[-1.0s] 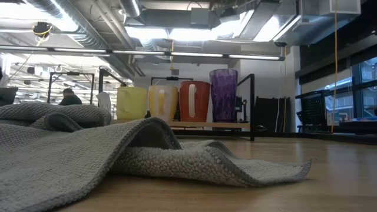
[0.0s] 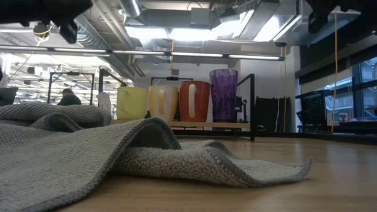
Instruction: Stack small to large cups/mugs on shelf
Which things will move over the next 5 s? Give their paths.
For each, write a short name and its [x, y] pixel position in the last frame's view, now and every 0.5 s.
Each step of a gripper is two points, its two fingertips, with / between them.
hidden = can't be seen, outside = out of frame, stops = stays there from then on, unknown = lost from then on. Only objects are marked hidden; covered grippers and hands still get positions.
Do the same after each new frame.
robot's left gripper: [93, 4]/[92, 1] [97, 44]/[96, 41] [97, 53]/[96, 51] stops
robot's right gripper: outside outside/[295, 17] [299, 27]/[291, 38] [299, 34]/[291, 44] stops

